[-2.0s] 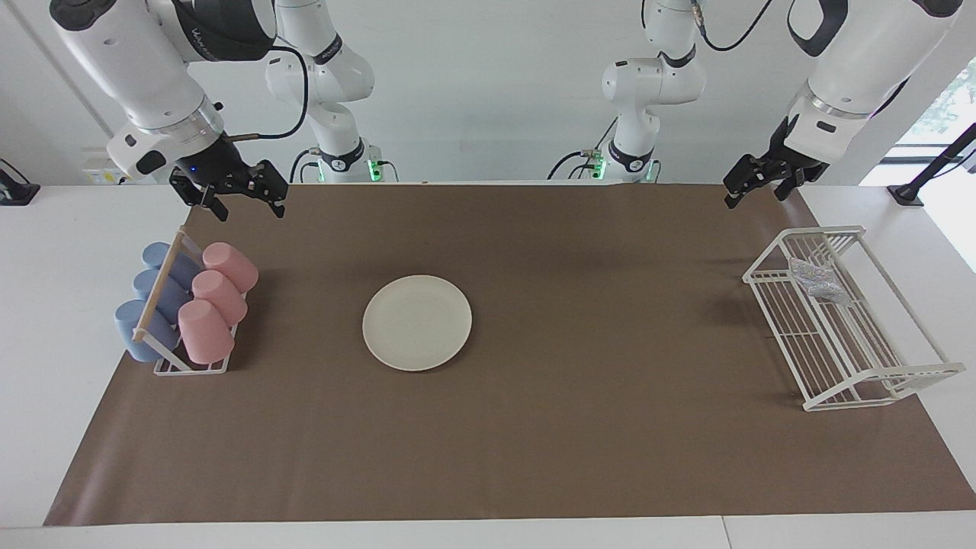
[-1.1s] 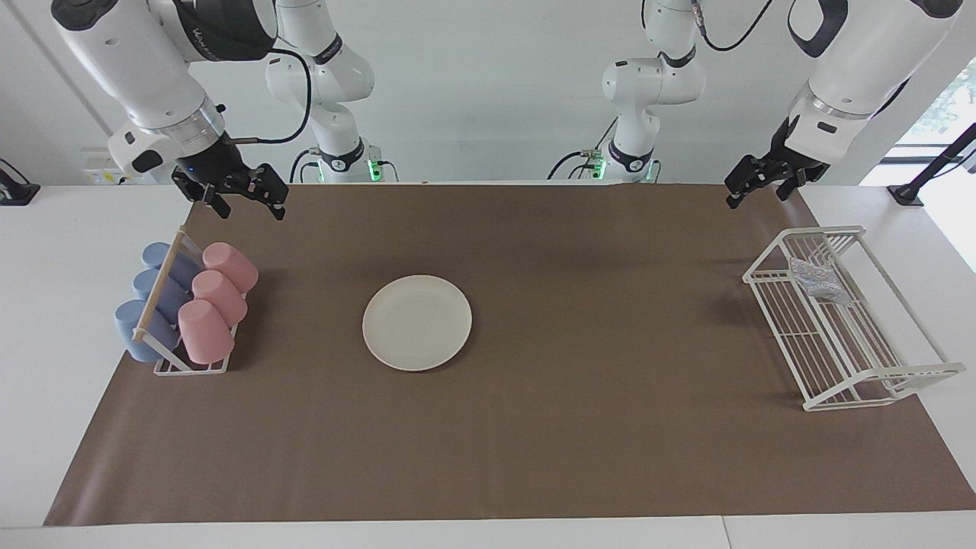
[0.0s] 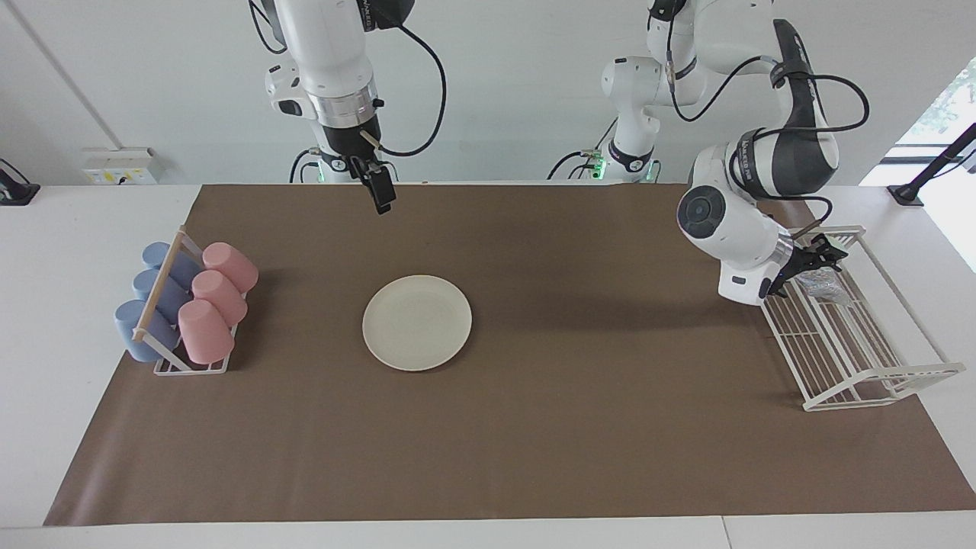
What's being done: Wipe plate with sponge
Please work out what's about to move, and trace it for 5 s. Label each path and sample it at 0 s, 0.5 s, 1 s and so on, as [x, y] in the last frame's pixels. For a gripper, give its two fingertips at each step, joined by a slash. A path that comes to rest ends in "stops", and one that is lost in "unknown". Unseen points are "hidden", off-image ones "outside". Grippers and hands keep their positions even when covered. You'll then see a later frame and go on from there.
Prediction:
silver mesh sponge: [819, 282] [819, 282] [820, 282] [823, 282] [816, 280] [752, 261] [691, 240] [633, 218] [586, 204] [564, 199] [562, 197]
robot's left gripper: [786, 289]/[836, 264] [793, 302]/[839, 275] [807, 292]/[834, 274] [818, 284]/[820, 283] [816, 281]/[818, 279] [765, 261]/[767, 259] [704, 247]/[706, 246] [653, 222]/[654, 222] [609, 208]/[609, 209] [584, 205]/[584, 206] [584, 203]/[584, 204]
robot's right gripper: [357, 179]/[382, 212] [408, 167]/[424, 203] [467, 183]/[478, 221] [472, 180]/[484, 219] [473, 180]/[484, 218] [483, 173]/[495, 212] [483, 173]/[495, 212] [507, 182]/[515, 219] [545, 178]/[553, 211] [556, 177]/[566, 208] [552, 180]/[561, 211]

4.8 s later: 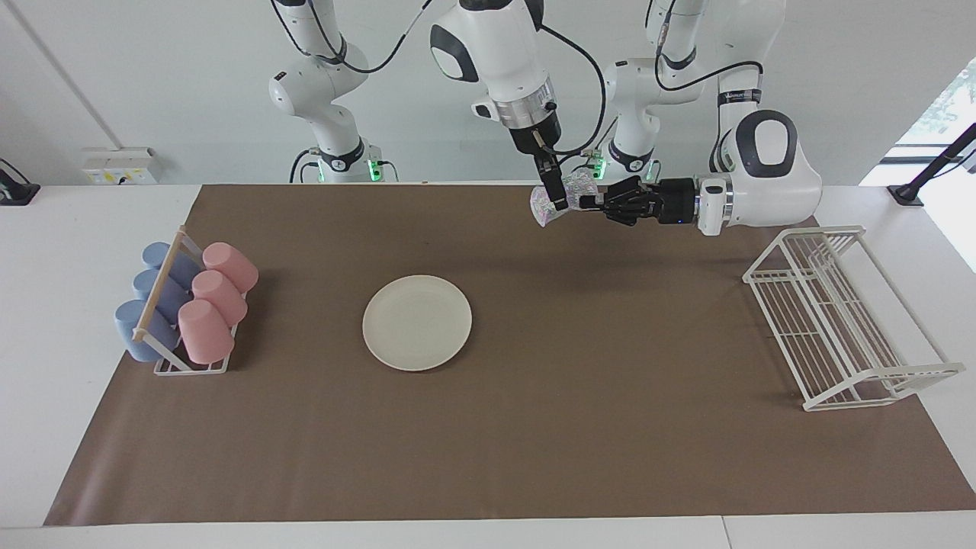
silver mesh sponge: [563, 197] [562, 197] [560, 197] [541, 208] [484, 253] [448, 289] [433, 302] [396, 318] [432, 308] [427, 312] [400, 320]
robot's left gripper: [584, 203]/[584, 205] [583, 201]/[583, 202] [583, 199]/[583, 200] [587, 188]/[586, 207] [590, 184]/[590, 210] [592, 205]/[602, 227] [610, 233]/[632, 249] [630, 244]/[660, 255] stops
robot's right gripper: [554, 177]/[563, 208] [555, 190]/[561, 211] [558, 200]/[559, 204] [548, 206]/[549, 209] [475, 259]/[477, 262] [435, 294]/[437, 297] [426, 309]/[428, 311] [388, 324]/[390, 326] [423, 313]/[426, 316] [423, 316]/[426, 319] [390, 328]/[392, 330]

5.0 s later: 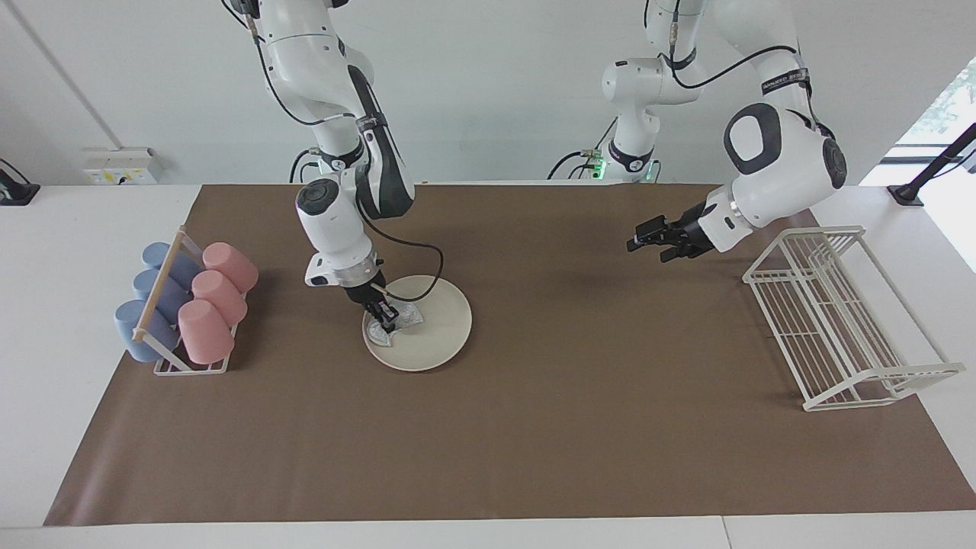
silver mesh sponge: [395, 322] [440, 307] [451, 304] [497, 264] [533, 235] [550, 224] [557, 221] [558, 221] [570, 227] [589, 236] [633, 245]
robot's left gripper: [631, 247]/[661, 257] [632, 249]/[662, 258] [635, 253]/[666, 262] [627, 245]/[654, 256] [616, 209]/[627, 231] [593, 201]/[596, 229] [571, 194]/[574, 221] [561, 204]/[561, 208] [562, 205]/[562, 207] [589, 217]/[589, 218] [632, 226]/[633, 227]
robot's right gripper: [388, 329]/[390, 331] [436, 313]/[438, 315] [444, 311]/[446, 314] [496, 267]/[497, 271] [535, 234]/[536, 237] [543, 229]/[544, 232] [552, 224]/[553, 227] [551, 225]/[552, 228] [545, 220]/[550, 237] [464, 206]/[489, 236] [333, 178]/[373, 200]

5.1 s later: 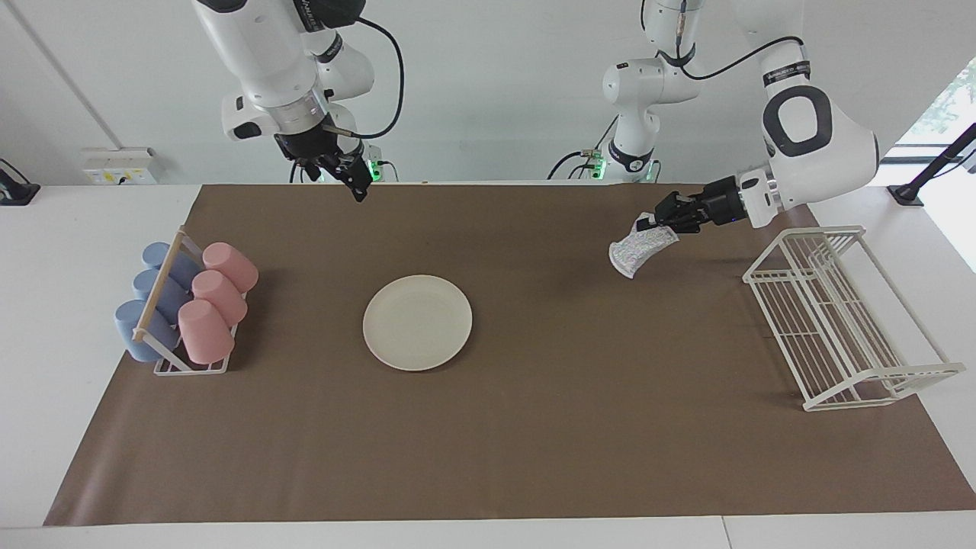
silver mesh sponge: [640, 247] [700, 250] [767, 242] [839, 248] [859, 276] [836, 279] [824, 281] [825, 281] [827, 285] stops
robot's left gripper: [640, 227]/[641, 228] [696, 228]/[699, 229] [762, 215]/[766, 215] [833, 217]/[837, 216] [849, 252]/[853, 251] [825, 265]/[828, 263] [801, 266]/[804, 263] [805, 264]/[808, 262] [809, 268]/[818, 258] [796, 283]/[831, 247] [794, 281]/[829, 244]
robot's right gripper: [321, 179]/[363, 198] [286, 192]/[335, 201] [248, 213]/[302, 211] [221, 212]/[276, 213] [214, 212]/[268, 213] stops

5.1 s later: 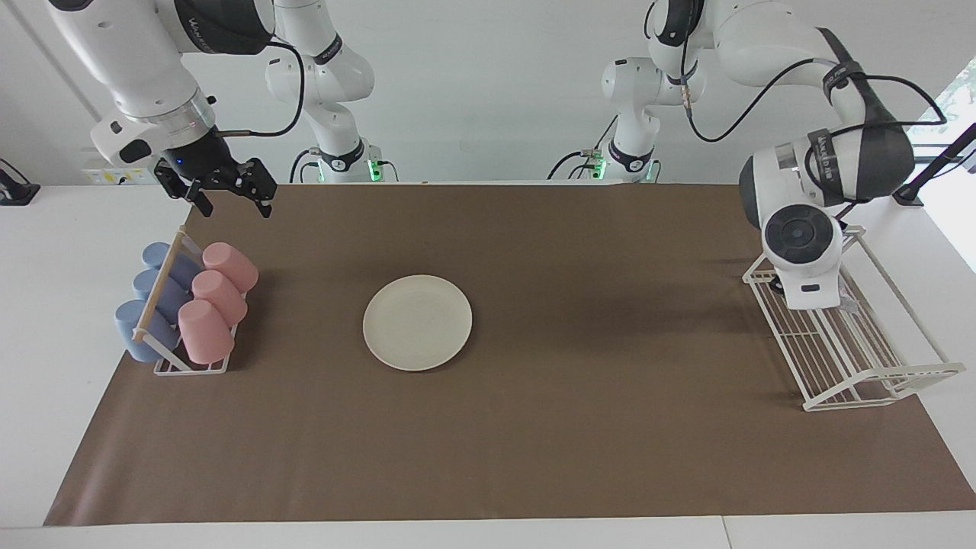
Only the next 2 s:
robot's left gripper: [794, 279]/[829, 240] [784, 252]/[823, 217] [778, 194]/[824, 176] [745, 194]/[791, 188] [745, 208]/[790, 202]

